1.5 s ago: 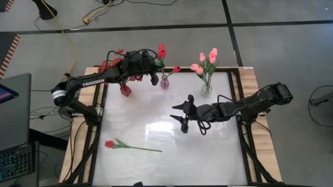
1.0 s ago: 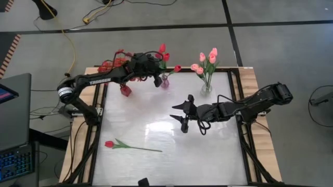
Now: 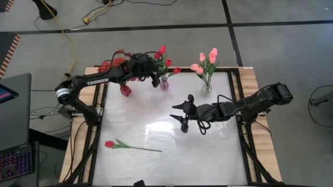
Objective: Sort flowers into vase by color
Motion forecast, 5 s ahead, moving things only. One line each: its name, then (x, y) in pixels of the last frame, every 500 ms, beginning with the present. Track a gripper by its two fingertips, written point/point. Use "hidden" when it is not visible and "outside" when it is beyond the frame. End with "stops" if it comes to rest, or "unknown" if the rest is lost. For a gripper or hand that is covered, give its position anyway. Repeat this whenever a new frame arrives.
red tulip: (129, 146) (129, 146) (129, 146) (129, 146) (129, 146) (129, 146) (129, 147) (130, 146) (132, 143) (134, 142) (135, 140)
robot's left gripper: (162, 67)/(165, 73) (153, 81)/(154, 88) (144, 90)/(142, 101) (136, 125)/(132, 135) (131, 146)/(128, 155) (131, 144)/(129, 153) (130, 145)/(128, 153) (129, 147)/(129, 148) (138, 147)/(138, 148) (141, 143)/(141, 143) (141, 142)/(141, 142)
robot's right gripper: (170, 115)/(172, 107) (170, 114)/(172, 106) (170, 114)/(172, 107) (161, 129)/(162, 121) (154, 146)/(154, 137) (155, 147)/(155, 139) (155, 147)/(156, 139) (155, 147)/(156, 139) (152, 149)/(153, 141) (149, 151)/(150, 143) (150, 146)/(153, 139)

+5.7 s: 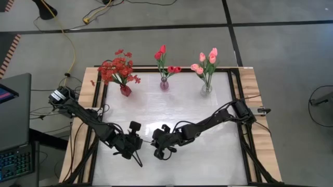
red tulip: (136, 139) (136, 138) (138, 136) (149, 131) (150, 127) (147, 123) (144, 123) (143, 124) (144, 118) (145, 111) (149, 99)
robot's left gripper: (142, 140)/(142, 140) (143, 138)/(142, 142) (140, 128)/(139, 137) (135, 124)/(133, 134) (136, 122)/(133, 131) (149, 124)/(148, 131) (155, 126)/(153, 133) (157, 127)/(155, 136) (158, 130)/(157, 130) (159, 123)/(159, 123) (159, 101)/(159, 101)
robot's right gripper: (151, 145)/(152, 142) (152, 144)/(152, 144) (153, 142)/(153, 142) (164, 140)/(165, 140) (171, 130)/(171, 129) (161, 133)/(161, 133) (157, 134)/(157, 134) (156, 134)/(156, 133) (156, 134)/(156, 133) (157, 135)/(158, 129) (167, 124)/(170, 115)

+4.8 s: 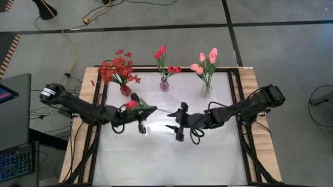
red tulip: (145, 107) (154, 85) (152, 66) (153, 65) (156, 64) (157, 63) (157, 63) (160, 65) (160, 67) (160, 68) (160, 70)
robot's left gripper: (157, 108)/(157, 108) (160, 86)/(160, 86) (157, 71)/(157, 71) (156, 67)/(156, 67) (160, 66)/(160, 66) (159, 65)/(159, 65) (159, 67)/(159, 67) (162, 69)/(162, 69) (161, 71)/(161, 71) (164, 76)/(164, 76) (163, 72)/(165, 75)
robot's right gripper: (165, 126)/(167, 116) (173, 122)/(176, 113) (182, 122)/(184, 113) (185, 120)/(187, 110) stops

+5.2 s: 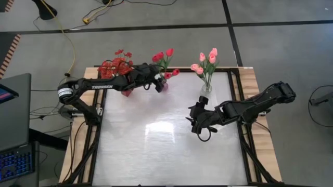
robot's left gripper: (161, 72)/(165, 77) (155, 76)/(159, 83) (155, 88)/(157, 96) (155, 111)/(154, 122) (145, 110)/(146, 119) (132, 98)/(133, 106) (131, 97)/(132, 104) (131, 98)/(133, 106) (132, 103)/(133, 109) stops
robot's right gripper: (186, 118)/(189, 108) (185, 117)/(188, 108) (180, 117)/(183, 107) (172, 120)/(175, 110) (168, 117)/(169, 113) (183, 107)/(183, 107) (192, 107)/(192, 107) (197, 107)/(197, 107) (201, 108)/(201, 107) (202, 110)/(202, 109) (202, 110)/(202, 109)

